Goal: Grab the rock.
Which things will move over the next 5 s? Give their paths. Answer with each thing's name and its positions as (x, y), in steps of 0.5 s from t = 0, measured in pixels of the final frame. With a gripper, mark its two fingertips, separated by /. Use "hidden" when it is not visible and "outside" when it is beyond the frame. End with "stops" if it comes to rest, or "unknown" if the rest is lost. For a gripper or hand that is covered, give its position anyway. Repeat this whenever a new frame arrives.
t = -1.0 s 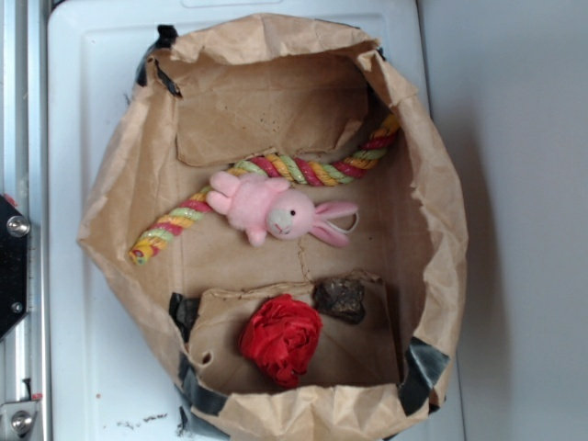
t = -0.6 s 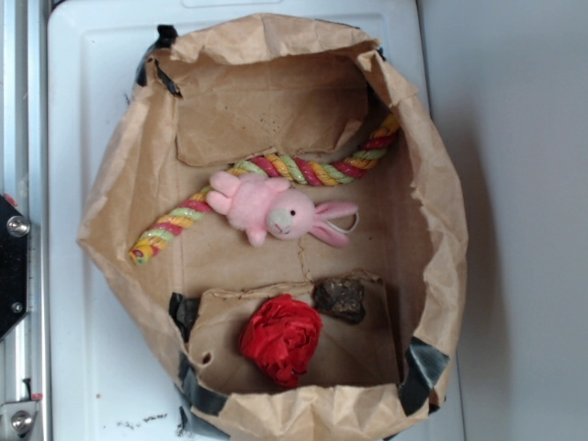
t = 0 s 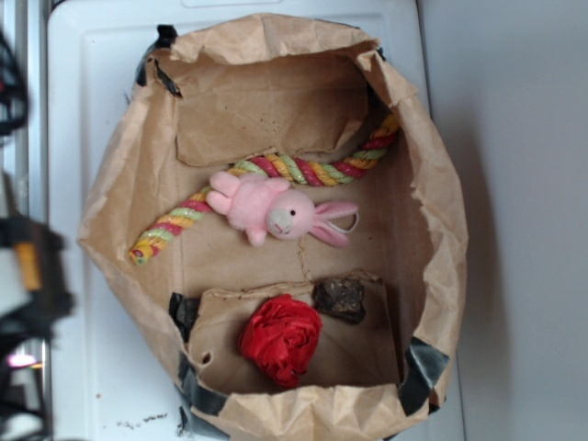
black robot gripper: outside (161, 230)/(152, 358) (234, 234)/(230, 363) (281, 225)/(277, 353) (287, 225)/(282, 349) (302, 228)/(295, 346) (295, 219)/(291, 338) (292, 216)/(289, 335) (294, 218)/(291, 337) (331, 220)/(326, 333) (349, 225)/(342, 332)

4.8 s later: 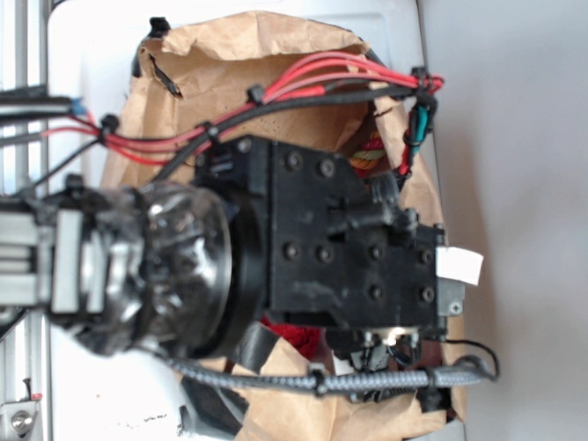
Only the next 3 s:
black robot gripper: (349, 220)/(345, 331) (348, 232)/(339, 335) (349, 247)/(333, 335) (349, 267)/(331, 331) (347, 280)/(332, 319) (317, 248)/(310, 292) (288, 215)/(289, 266)

